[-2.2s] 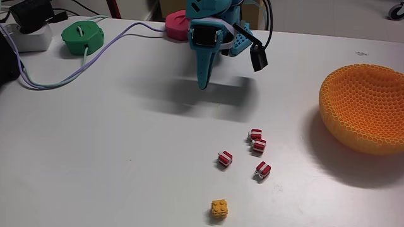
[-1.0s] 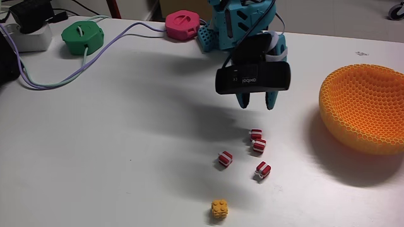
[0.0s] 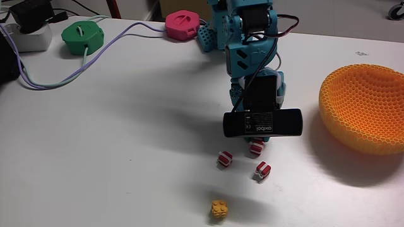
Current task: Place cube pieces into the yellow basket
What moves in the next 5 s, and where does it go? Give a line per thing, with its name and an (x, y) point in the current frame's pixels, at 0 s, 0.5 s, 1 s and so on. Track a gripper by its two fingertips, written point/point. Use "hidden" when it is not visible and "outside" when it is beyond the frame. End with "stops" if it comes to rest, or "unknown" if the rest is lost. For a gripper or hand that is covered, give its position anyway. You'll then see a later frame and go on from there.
red and white striped cube: (258, 136) hidden hidden (358, 101) (371, 121) (365, 119) stops
red and white striped cube: (256, 148) (256, 148) (256, 148) (256, 148) (256, 148) (256, 148) (256, 148) hidden hidden (342, 115) (306, 159)
teal robot gripper: (249, 140)/(266, 141) (260, 126)/(278, 126) (296, 107)/(315, 106) (318, 99)/(348, 97) (270, 117)/(314, 114) (235, 133)/(278, 131) (241, 146)/(277, 146) (251, 144)/(276, 144) (294, 125)/(314, 125) (331, 105)/(361, 102) (283, 119)/(328, 114)

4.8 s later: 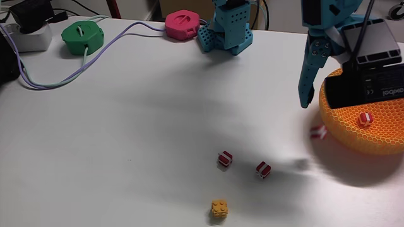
red and white striped cube: (318, 132) (288, 200) (276, 226) stops
red and white striped cube: (263, 170) (249, 170) (243, 170) (243, 170) hidden hidden hidden hidden (371, 113) stops
teal robot gripper: (305, 107)/(348, 103) (250, 138)/(296, 131) (225, 158)/(270, 150) (225, 168)/(264, 160) (234, 171)/(258, 166) (279, 150)/(297, 147) (347, 115)/(366, 112) (334, 118)/(364, 113) (257, 140)/(292, 132) (198, 157)/(227, 149) (209, 158)/(235, 150)

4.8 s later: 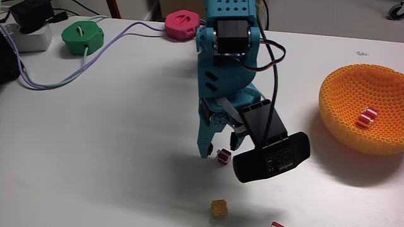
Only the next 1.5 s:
teal robot gripper: (205, 158)/(234, 150) (214, 157)/(236, 151) (222, 157)/(238, 152) (281, 138)/(296, 134)

